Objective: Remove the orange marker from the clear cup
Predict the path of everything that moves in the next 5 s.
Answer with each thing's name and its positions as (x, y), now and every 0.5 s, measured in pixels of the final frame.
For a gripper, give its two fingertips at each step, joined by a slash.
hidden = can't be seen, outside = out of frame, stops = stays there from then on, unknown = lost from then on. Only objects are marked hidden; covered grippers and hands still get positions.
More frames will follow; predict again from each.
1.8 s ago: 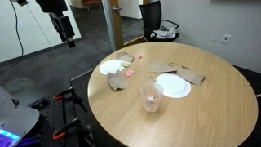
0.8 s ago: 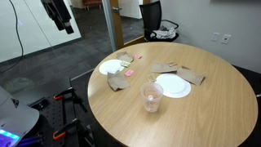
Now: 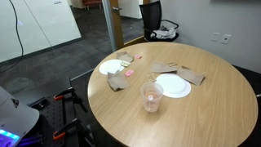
gripper: outside outside (114, 5)/(91, 7) (135, 25)/(112, 24) (144, 48)/(121, 44) (148, 69)/(125, 63) (149, 72)/(126, 66) (148, 74)/(125, 68) (145, 82)/(130, 77) (154, 84)/(138, 80) (159, 87)/(147, 85)

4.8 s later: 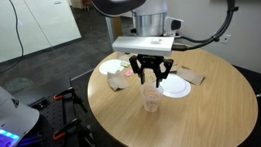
orange marker: (151, 102) (151, 102) (151, 102) (151, 102) (151, 102) (151, 102) (152, 102) (152, 97) (150, 87) (147, 73) (140, 71)
gripper: (158, 86)/(144, 83) (159, 89)/(147, 87) (157, 92)/(149, 90) (157, 95)/(148, 93) (156, 98)/(147, 95) (156, 99)/(147, 97) (154, 99)/(150, 98) (153, 97)/(149, 95) (155, 83)/(149, 82) (148, 70)/(142, 69) (135, 65)/(130, 64)

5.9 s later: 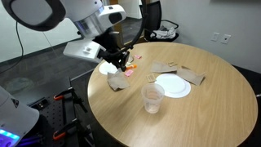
orange marker: (128, 69) (131, 68) (134, 67) hidden hidden hidden (142, 82) stops
gripper: (125, 70)/(121, 69) (127, 70)/(123, 70) (134, 68)/(131, 68) (139, 72)/(136, 71) (142, 83)/(138, 82) (144, 86)/(135, 86) (149, 83)/(134, 82) (150, 74)/(134, 74) (147, 68)/(130, 68) (146, 60)/(128, 60) (147, 48)/(129, 50)

